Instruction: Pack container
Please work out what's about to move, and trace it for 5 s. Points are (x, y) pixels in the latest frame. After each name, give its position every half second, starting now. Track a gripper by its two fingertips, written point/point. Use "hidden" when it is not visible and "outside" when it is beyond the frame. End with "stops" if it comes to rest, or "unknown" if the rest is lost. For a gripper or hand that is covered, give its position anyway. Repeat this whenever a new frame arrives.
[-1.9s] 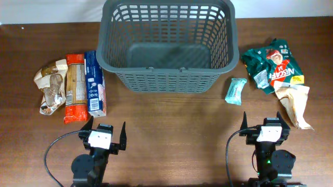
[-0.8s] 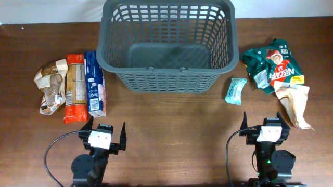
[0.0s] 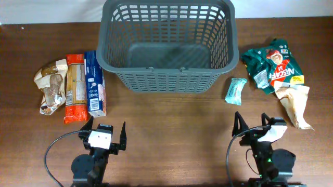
green Nescafe bag: (273, 66) (273, 66) (273, 66) (273, 66) (274, 66) (285, 34) (246, 14) (211, 35) (182, 53) (180, 58) (180, 58)
robot's right gripper: (238, 113)/(261, 114) (269, 61)/(297, 71) (270, 43)/(298, 47) (252, 66)/(275, 62) (265, 63)/(266, 62) (302, 5)/(302, 5) outside (183, 23)/(183, 23) (182, 53)/(182, 53) (189, 13)/(214, 1) (332, 22)/outside

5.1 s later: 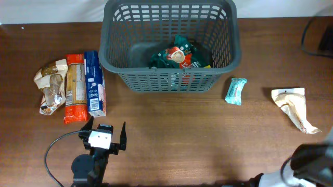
beige paper pouch: (295, 109) (295, 109) (295, 106) (287, 91) (233, 67) (179, 43) (146, 34) (145, 49) (145, 61) stops
robot's right gripper: (319, 48)/outside (284, 105)/(304, 104) (291, 115)/(293, 116) (309, 72)/(309, 72) outside (164, 35)/(164, 35) (145, 50)/(154, 40) (201, 14)/(218, 5) (261, 58)/(276, 62) (226, 78)/(237, 85) (226, 81)/(236, 88)

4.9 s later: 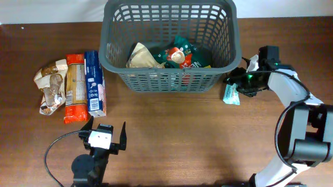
small teal packet: (233, 91) (233, 92) (234, 94) (256, 76) (207, 38) (180, 38) (184, 46) (192, 44) stops
robot's left gripper: (95, 118)/(123, 122) (95, 118)/(123, 122) (95, 118)/(123, 122) (95, 118)/(123, 122) (95, 117)/(123, 122) (95, 118)/(123, 122) (95, 117)/(123, 122) (92, 114)/(121, 118) (86, 119)/(115, 118) (59, 89)/(87, 82) (73, 80)/(95, 75)
robot's right gripper: (225, 81)/(236, 88) (232, 86)/(239, 90) (236, 90)/(237, 91) (263, 64)/(263, 64) (219, 14)/(220, 14) (173, 39)/(173, 39) (180, 37)/(196, 29) outside/(320, 1) (299, 35)/(325, 48) (293, 42)/(319, 56) (293, 42)/(319, 56)

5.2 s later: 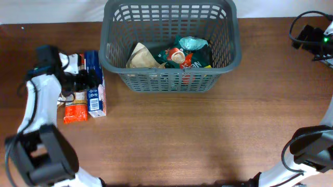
blue tissue pack: (95, 84) (85, 64) (71, 38) (90, 14) (160, 22) (172, 47) (163, 53) stops
robot's left gripper: (81, 88)/(100, 82) (98, 94)/(101, 93) (86, 73)/(87, 72) outside (159, 24)/(160, 27) (155, 47)/(156, 54) (101, 6)/(122, 32) (39, 55)/(60, 53) (67, 78)/(84, 75) (67, 85)/(86, 83) (80, 86)/(81, 86)

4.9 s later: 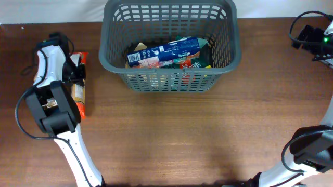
orange spaghetti packet: (77, 86) (74, 64) (76, 3) (164, 35) (166, 51) stops
brown and white snack bag: (52, 86) (52, 86) (52, 86) (52, 86) (52, 86) (52, 86) (52, 86) (53, 86) (49, 79) hidden (188, 30)
robot's left gripper: (80, 86)/(81, 86) (66, 55)/(68, 55) outside (163, 39)/(163, 41) (155, 25)/(161, 50) (33, 6)/(70, 24) (41, 96)/(66, 92) (47, 101)/(70, 95) (55, 93)/(56, 93) outside (166, 26)/(166, 27)

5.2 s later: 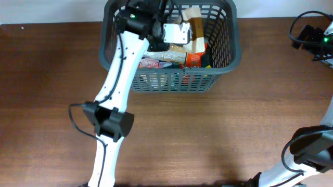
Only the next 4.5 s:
orange spaghetti packet: (165, 52) (165, 52) (165, 53) (165, 54) (165, 54) (168, 62) (171, 71) stops
brown and white snack bag: (188, 30) (178, 36) (166, 44) stops
robot's left gripper: (165, 36)/(165, 37) (152, 17)/(159, 43) outside/(67, 7) (7, 41)/(44, 37) (17, 51)/(51, 46) stops
robot's right gripper: (293, 42)/(319, 56) (293, 42)/(319, 56) (293, 42)/(319, 56) (293, 42)/(318, 56) (245, 36)/(273, 42) (240, 40)/(274, 40) (291, 63)/outside (267, 103)/(298, 111) (255, 108)/(282, 116) (255, 108)/(282, 116)

